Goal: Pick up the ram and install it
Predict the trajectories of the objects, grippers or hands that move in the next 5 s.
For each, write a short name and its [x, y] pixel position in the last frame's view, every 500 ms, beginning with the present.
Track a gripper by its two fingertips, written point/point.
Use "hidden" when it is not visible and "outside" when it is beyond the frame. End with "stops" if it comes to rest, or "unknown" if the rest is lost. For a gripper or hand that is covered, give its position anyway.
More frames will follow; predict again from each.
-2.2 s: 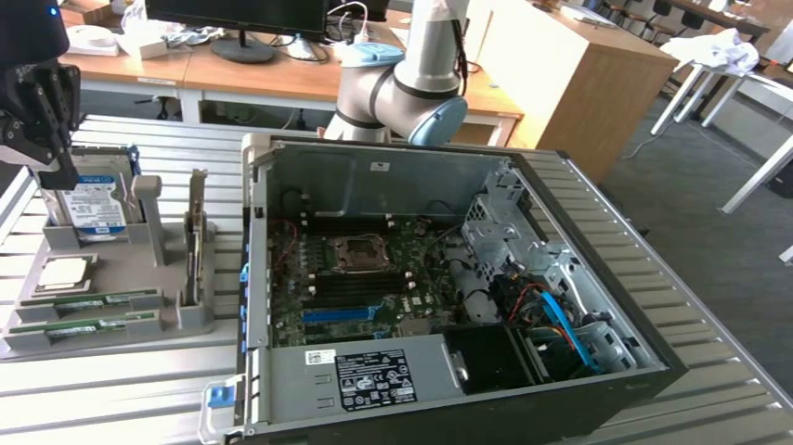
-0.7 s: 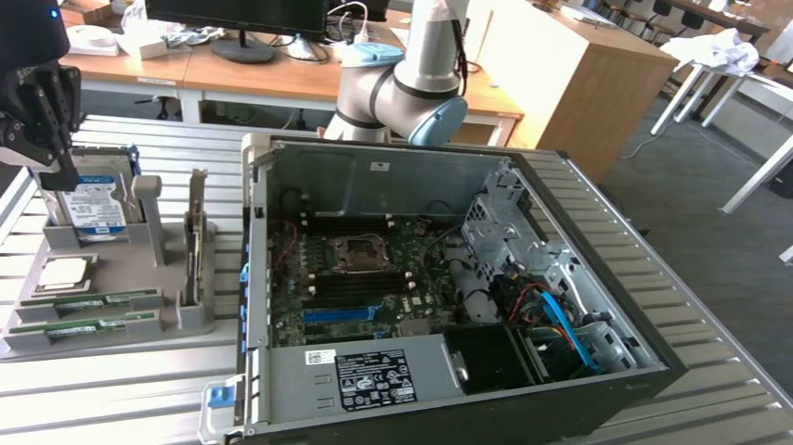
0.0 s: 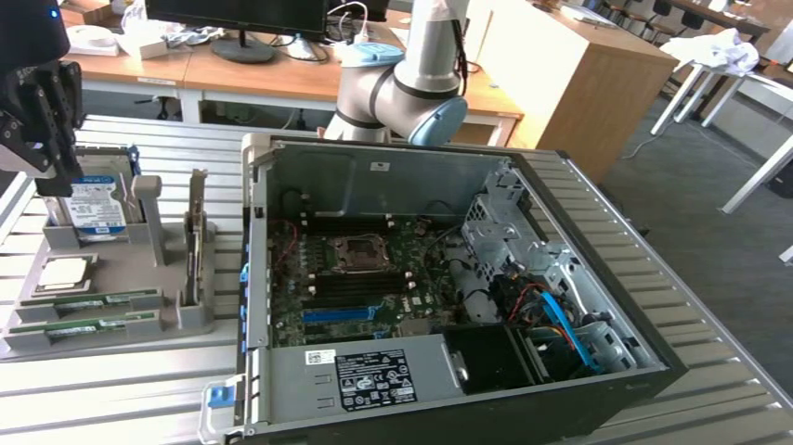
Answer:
gripper: [70, 181]/[61, 194] [71, 181]/[62, 194] [72, 184]/[63, 197] [73, 186]/[64, 199] [74, 188]/[64, 201] [74, 190]/[65, 203] [75, 192]/[66, 205] [75, 194]/[67, 207] [76, 196]/[68, 210] [77, 199]/[69, 213] [78, 202]/[70, 216]

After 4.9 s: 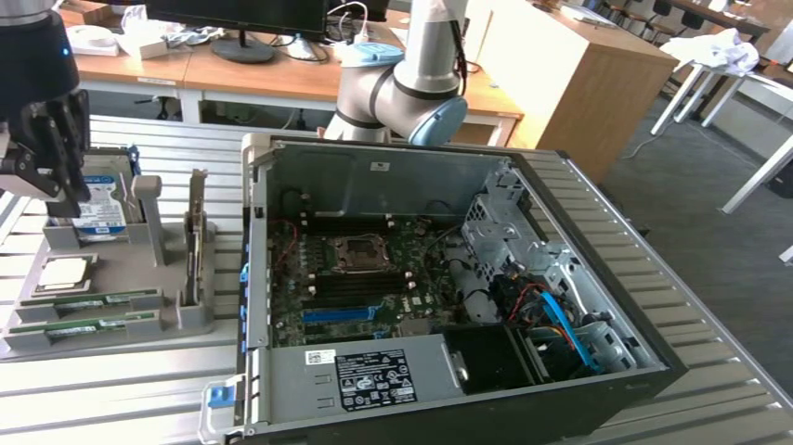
gripper: [78, 201]/[69, 215] [79, 205]/[71, 218] [80, 208]/[72, 222] [82, 212]/[74, 226] [83, 216]/[75, 230] [84, 220]/[76, 233] [85, 223]/[78, 237] [87, 227]/[79, 240] [89, 233]/[81, 247] [91, 240]/[84, 254] [92, 243]/[85, 257]

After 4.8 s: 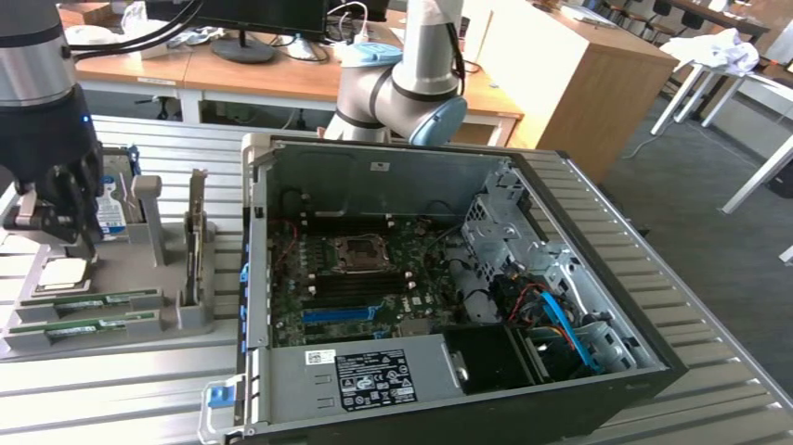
gripper: [92, 242]/[84, 255] [93, 245]/[85, 258] [94, 248]/[87, 261] [95, 251]/[88, 265] [96, 255]/[89, 268] [97, 258]/[90, 272] [99, 262]/[92, 275] [100, 265]/[93, 278] stops

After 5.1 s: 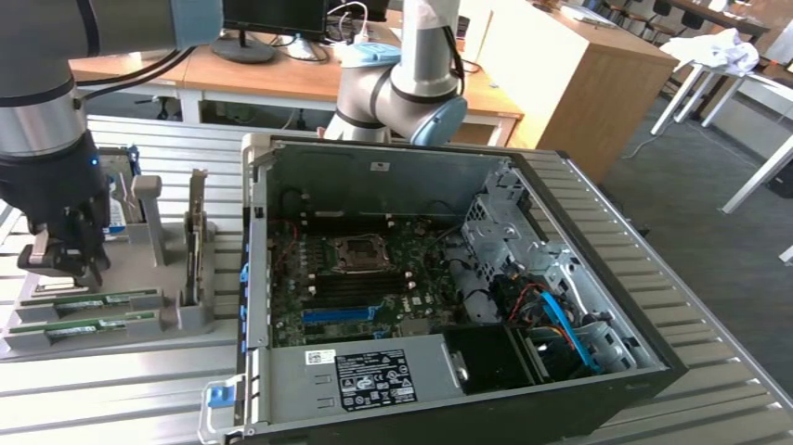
gripper: [98, 270]/[91, 285] [96, 274]/[90, 289] [95, 279]/[88, 293] [94, 282]/[86, 297] [94, 282]/[86, 297] [94, 284]/[87, 299] [95, 287]/[88, 302] [96, 290]/[89, 305] stops

